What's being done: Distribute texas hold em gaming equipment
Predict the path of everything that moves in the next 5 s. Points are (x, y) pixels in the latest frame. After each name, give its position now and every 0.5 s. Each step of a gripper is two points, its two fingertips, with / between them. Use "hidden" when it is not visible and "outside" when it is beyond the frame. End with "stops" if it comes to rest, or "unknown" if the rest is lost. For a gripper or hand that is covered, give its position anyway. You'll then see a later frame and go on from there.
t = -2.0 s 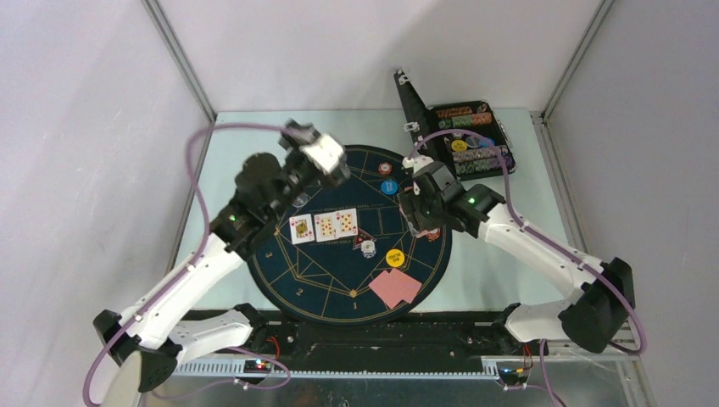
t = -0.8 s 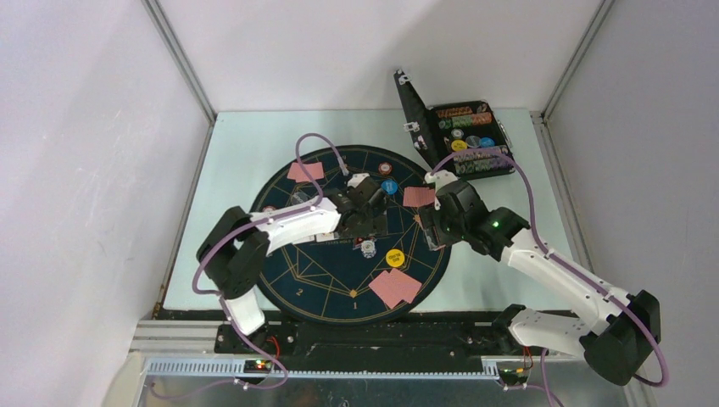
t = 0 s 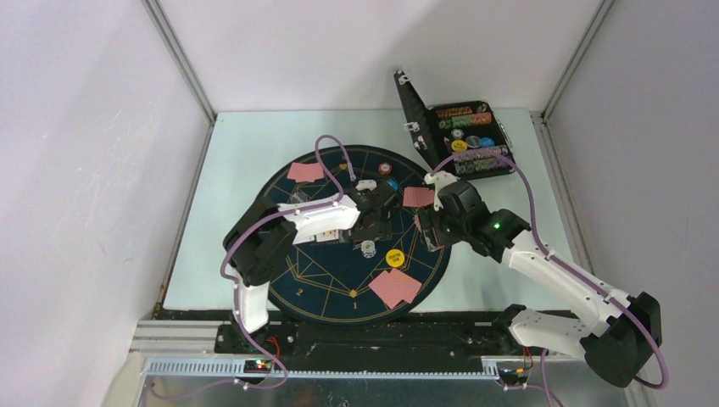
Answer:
black and red triangular marker: (362, 238) (362, 238) (362, 238) (362, 238) (362, 238) (362, 238) (362, 238) (368, 233) (379, 224) (399, 235) (416, 244)
left gripper: (373, 237)/(351, 241) (372, 237)/(352, 241) (370, 237)/(353, 241) (369, 237)/(353, 241) (368, 237)/(353, 241) (367, 236)/(354, 241) (367, 236)/(354, 241) (374, 231)/(361, 236) (385, 224)/(372, 228) (405, 230)/(392, 233) (419, 232)/(407, 235)

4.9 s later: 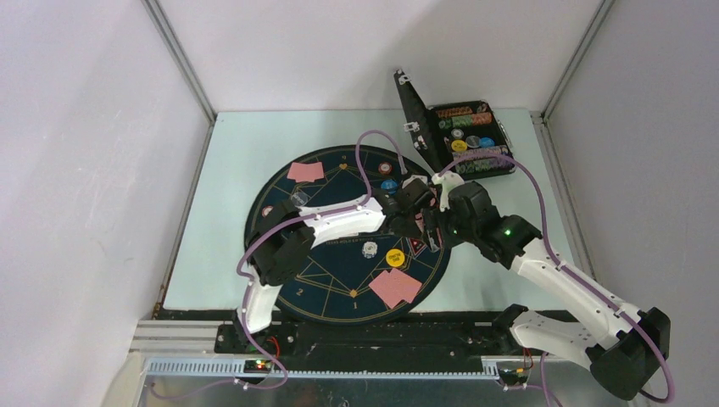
deck of red-backed cards: (428, 229) (428, 229) (426, 230) (408, 248) (406, 247) (406, 245) (406, 244) stops
red-backed playing card: hidden hidden hidden hidden hidden hidden (403, 240) (397, 235) (389, 230) (378, 228) (370, 220)
left gripper: (420, 235)/(409, 237) (416, 222)/(401, 226) (364, 202)/(352, 211) (391, 212)/(388, 222) (397, 223)/(393, 233) (399, 232)/(397, 239) (396, 233)/(395, 238) (389, 230)/(388, 233) (381, 225)/(380, 228) (371, 223)/(370, 227) (365, 215)/(363, 218)
right gripper: (426, 220)/(435, 248) (426, 220)/(435, 248) (422, 221)/(431, 251) (403, 237)/(417, 266) (399, 237)/(415, 267) (398, 236)/(415, 268) (399, 235)/(416, 268) (399, 235)/(416, 267) (400, 235)/(417, 267) (402, 234)/(418, 264) (404, 231)/(420, 261)

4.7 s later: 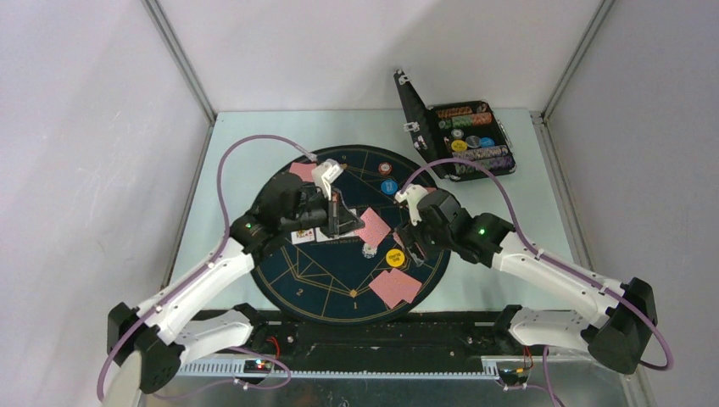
left gripper: (365, 224)/(364, 227) (364, 206)/(362, 209) (366, 204)/(363, 206) (370, 212)/(366, 215) (364, 205)/(358, 212) (349, 190)/(338, 206) (334, 175)/(319, 200) (384, 226)/(376, 239) (400, 229)/(394, 241) stops

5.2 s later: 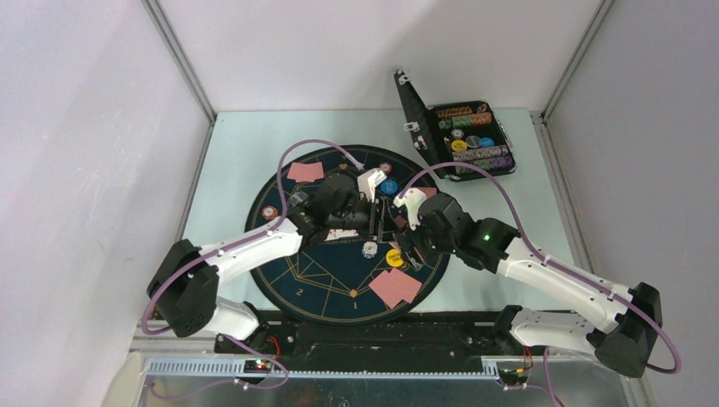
red-backed playing card: (406, 241) (394, 239) (382, 238) (371, 236) (368, 232) (378, 223) (389, 223) (392, 223) stops
left gripper: (400, 234)/(399, 238) (386, 234)/(385, 238) (373, 234)/(372, 238) (361, 233)/(360, 236) (360, 229)/(359, 232) (372, 217)/(370, 220) (385, 214)/(381, 217) (390, 214)/(386, 216) stops

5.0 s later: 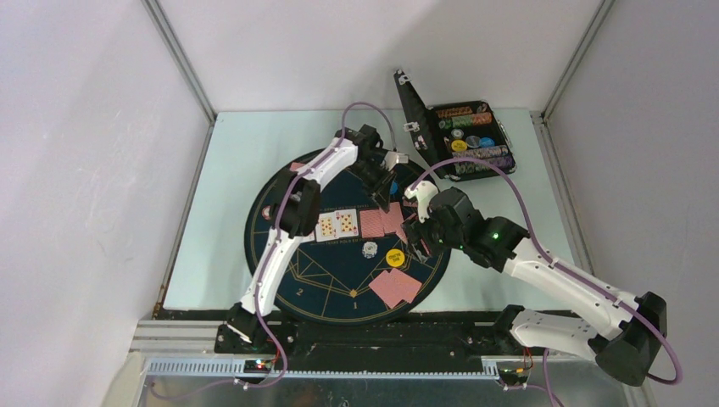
deck of red-backed cards: (412, 238) (412, 238) (412, 238) (414, 238) (415, 237) (414, 231) (404, 226) (376, 227) (340, 264) (338, 261) (336, 258)
left gripper: (389, 209)/(385, 211) (392, 210)/(388, 212) (400, 201)/(390, 207) (382, 167)/(365, 171) (332, 170)/(315, 194) (281, 228)/(270, 247) (278, 238)/(266, 254) stops
right gripper: (408, 227)/(422, 259) (408, 227)/(422, 259) (408, 227)/(422, 259) (408, 227)/(423, 258) (409, 226)/(424, 257) (407, 219)/(416, 249) (397, 214)/(406, 244) (369, 216)/(382, 242) (333, 256)/(352, 274) (330, 254)/(351, 269) (327, 252)/(349, 266)

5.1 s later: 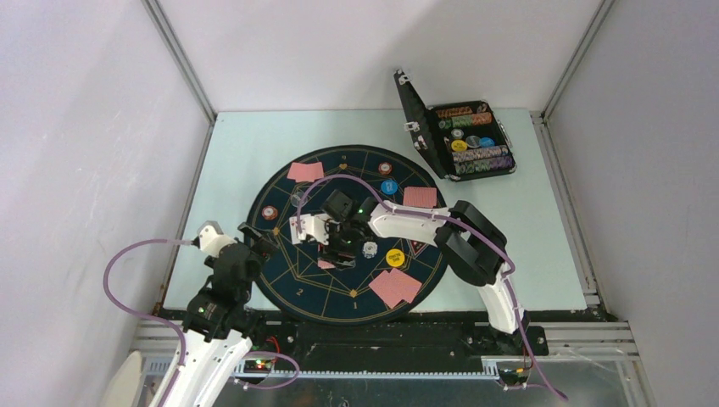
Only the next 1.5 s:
right gripper: (327, 252)/(349, 265) (327, 247)/(343, 270) (388, 229)/(406, 241) (451, 217)/(465, 224)

